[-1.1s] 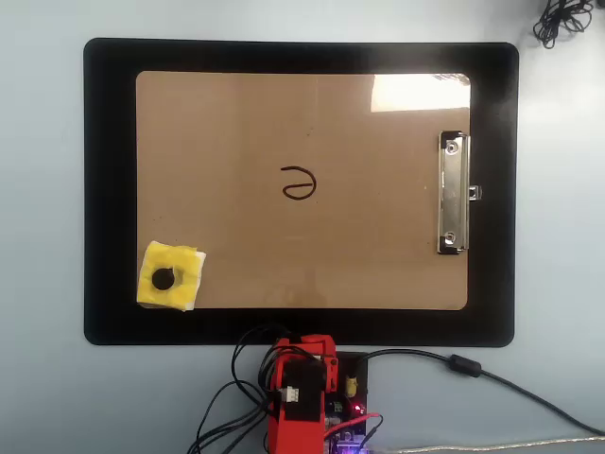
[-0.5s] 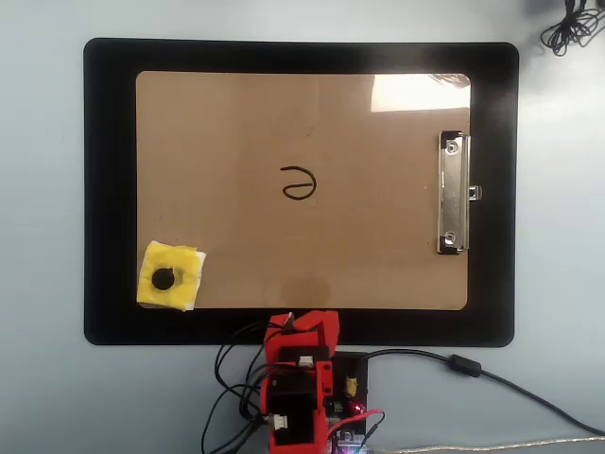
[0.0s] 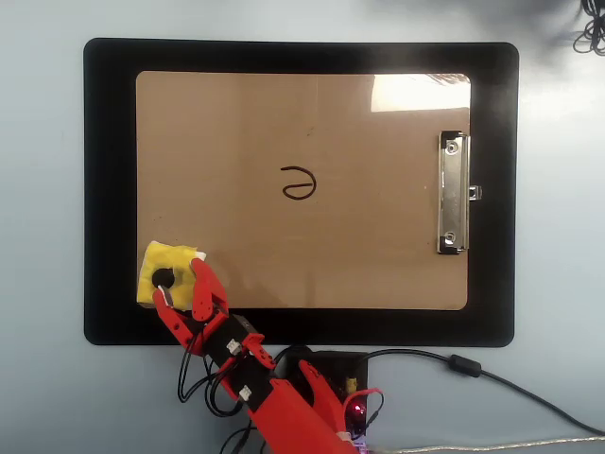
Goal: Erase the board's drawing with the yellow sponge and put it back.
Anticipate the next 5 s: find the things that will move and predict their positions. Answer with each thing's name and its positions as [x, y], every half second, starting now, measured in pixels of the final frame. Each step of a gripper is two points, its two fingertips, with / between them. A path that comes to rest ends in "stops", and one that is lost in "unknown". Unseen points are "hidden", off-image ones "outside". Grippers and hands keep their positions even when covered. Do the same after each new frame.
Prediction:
yellow sponge: [170, 276] [170, 276] [165, 273] [213, 267] [311, 220] [312, 195] [308, 193] [299, 222] [291, 220] [283, 197] [294, 236]
red gripper: [158, 288]/[196, 260] [148, 290]/[181, 260] [143, 276]/[164, 253] [193, 259]/[217, 246] [302, 203]/[327, 206] [304, 174]/[325, 175] [300, 169]/[318, 170] [289, 200]/[308, 199] [280, 198]/[299, 197] [272, 174]/[291, 173] [285, 214]/[304, 214]

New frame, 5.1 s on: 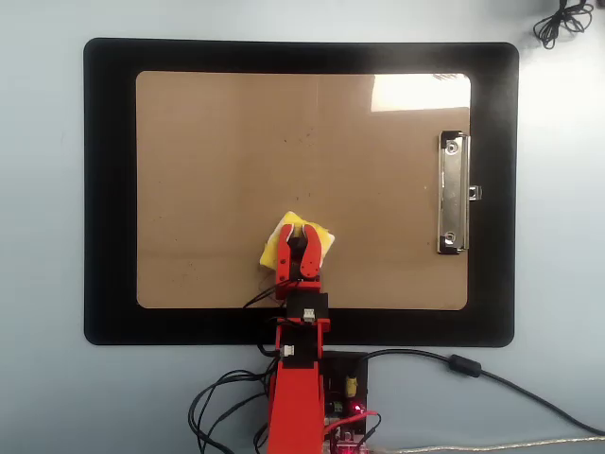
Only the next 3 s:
yellow sponge: [297, 247] [302, 210] [224, 239] [163, 262] stops
red gripper: [288, 225]/[307, 225] [292, 186]/[312, 187] [205, 218]/[225, 213] [133, 247]/[158, 235] [170, 269]/[207, 255] [280, 309]/[298, 307] [302, 341]/[313, 341]

